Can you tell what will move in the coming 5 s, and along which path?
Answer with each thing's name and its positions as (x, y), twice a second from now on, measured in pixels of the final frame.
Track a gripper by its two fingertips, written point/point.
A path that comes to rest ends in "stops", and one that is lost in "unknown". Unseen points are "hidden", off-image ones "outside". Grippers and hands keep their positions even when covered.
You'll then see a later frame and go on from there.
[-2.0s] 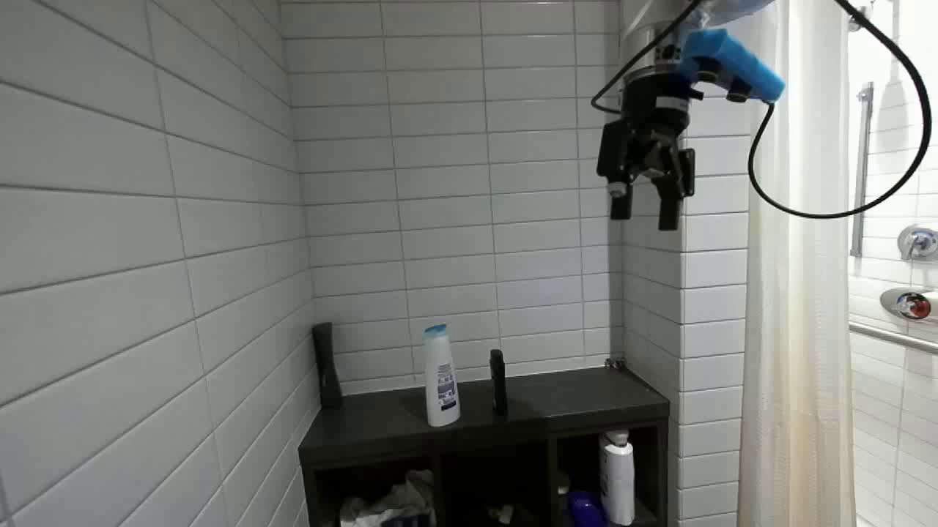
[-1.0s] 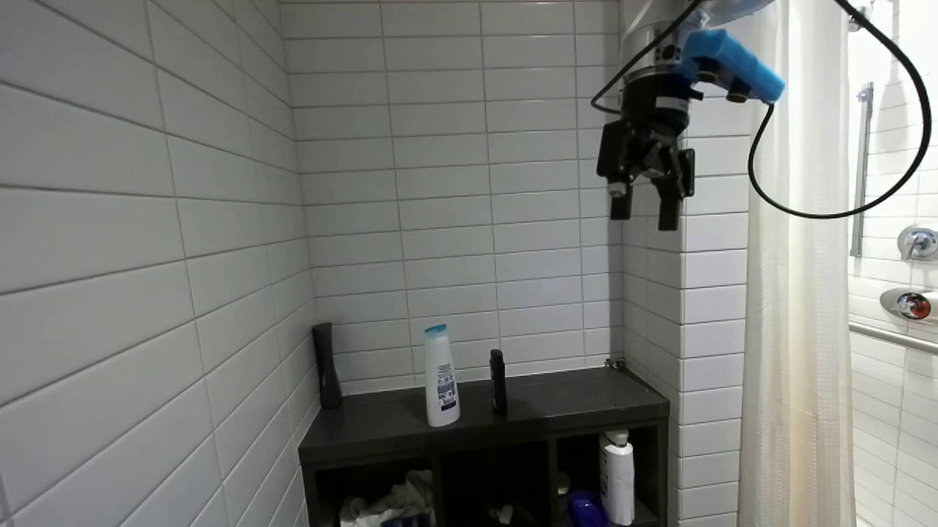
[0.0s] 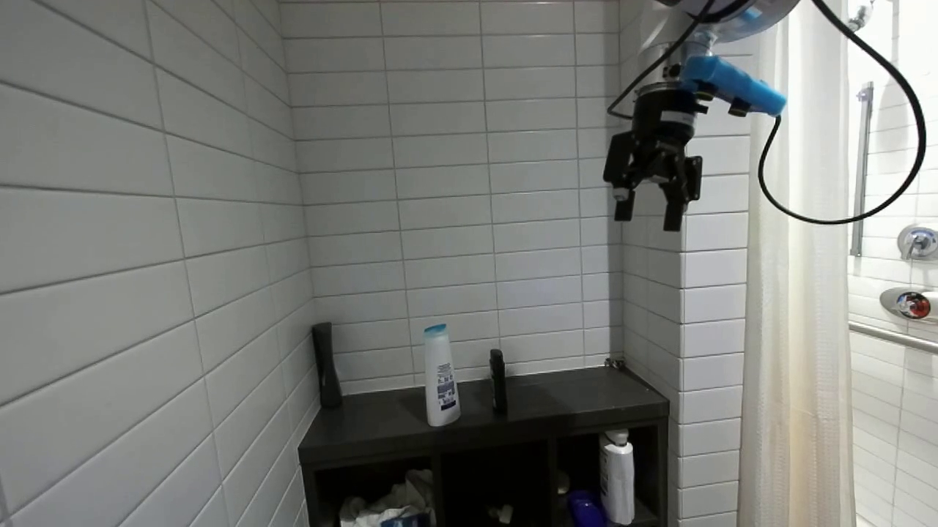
gripper: (667, 237)/(622, 228) (667, 231)/(623, 223) (650, 231)/(615, 224) (645, 246)/(616, 240) (632, 251)/(608, 245) (655, 263)/(633, 246) (661, 273)/(636, 255) (665, 256)/(638, 239) (659, 221)/(633, 208) (653, 229)/(632, 217) (665, 257)/(654, 247)

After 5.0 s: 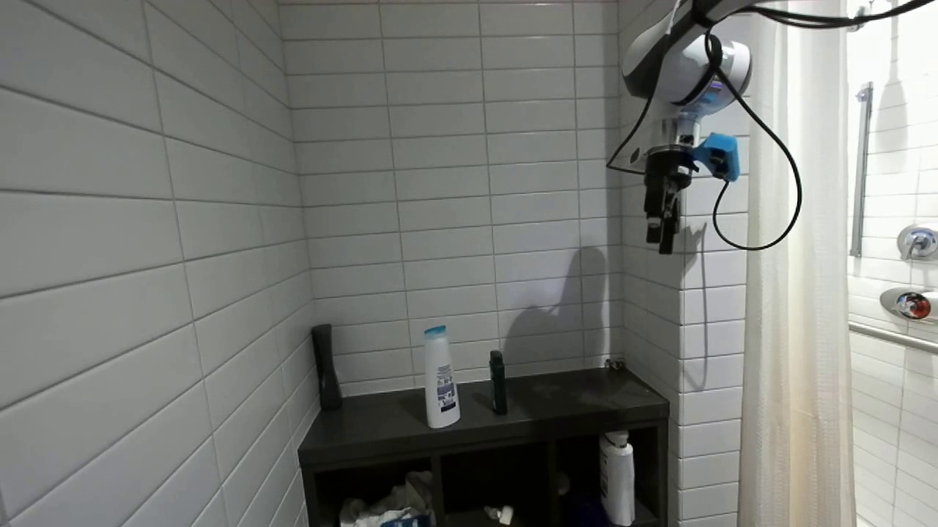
gripper: (665, 257)/(654, 247) (659, 245)/(667, 238) (602, 234)/(625, 228) (581, 237)/(609, 227) (580, 239)/(608, 228) (572, 243)/(599, 234) (554, 242)/(583, 237) (540, 240)/(578, 236) (532, 239)/(576, 236) (527, 234)/(572, 231) (533, 229)/(578, 225)

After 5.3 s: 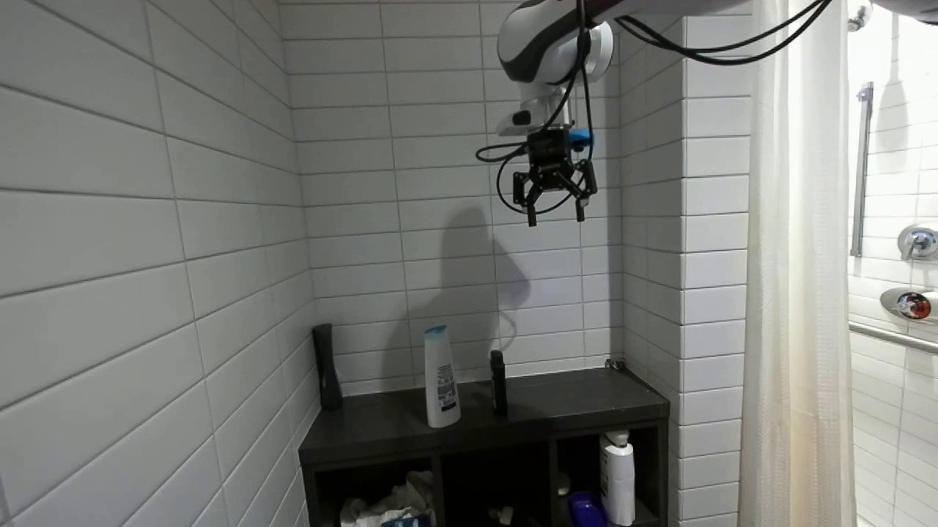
gripper: (535, 229)/(579, 224) (525, 228)/(569, 225) (488, 224)/(532, 221) (477, 237)/(521, 232) (470, 255)/(514, 250) (460, 267)/(505, 260) (471, 263)/(514, 254) (494, 263)/(535, 254) (491, 266)/(532, 256) (472, 264)/(511, 254) (479, 264)/(515, 254)

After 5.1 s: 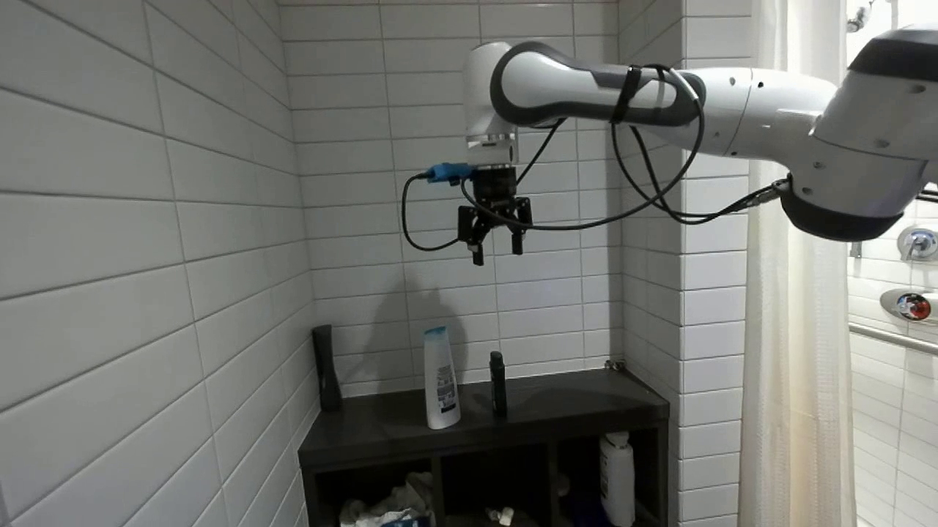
gripper: (480, 267)/(516, 257) (486, 286)/(521, 276) (491, 289)/(525, 279) (491, 290)/(526, 280) (480, 297)/(515, 285) (434, 294)/(473, 282) (433, 292)/(473, 283) (406, 276)/(450, 277) (391, 271)/(437, 278) (394, 277)/(435, 287) (407, 286)/(439, 294)

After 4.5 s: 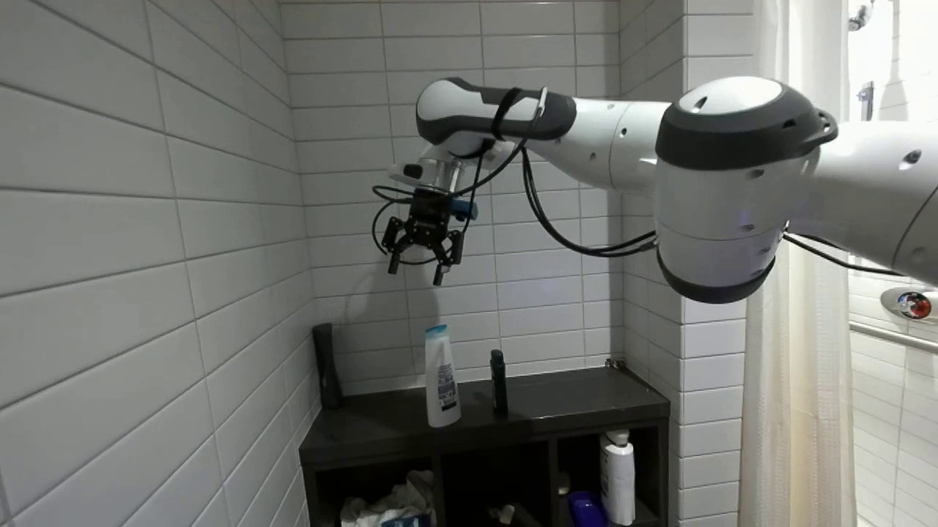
gripper: (394, 277)/(435, 288) (407, 287)/(440, 295) (412, 294)/(441, 298) (413, 295)/(442, 298) (430, 303)/(458, 306) (446, 308)/(473, 308) (453, 304)/(481, 306) (449, 295)/(480, 299) (423, 292)/(457, 300) (413, 293)/(445, 304) (418, 298)/(448, 308)

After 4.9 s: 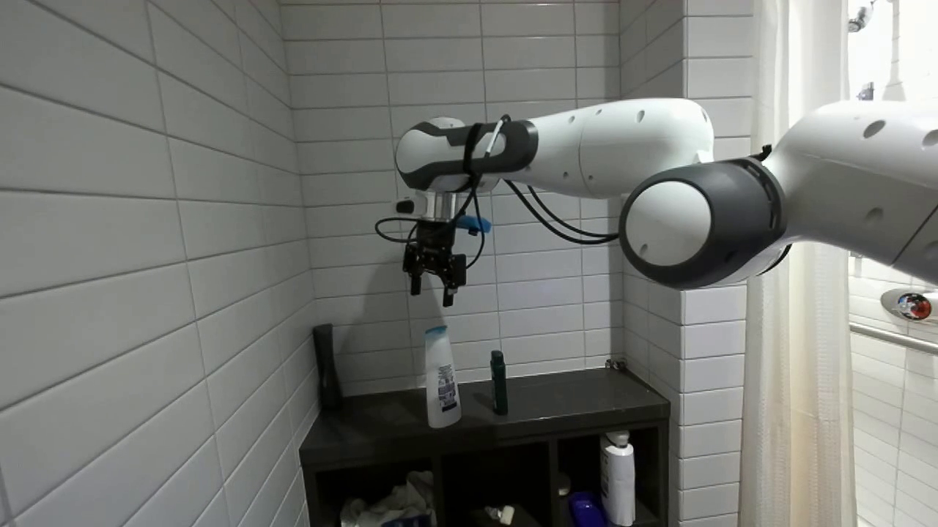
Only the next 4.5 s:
gripper: (416, 296)/(446, 306) (423, 303)/(451, 311) (428, 307)/(456, 314) (428, 307)/(455, 314) (434, 324)/(460, 330) (453, 323)/(478, 330) (455, 322)/(479, 329) (450, 321)/(475, 330) (446, 321)/(470, 330) (450, 326)/(483, 331)

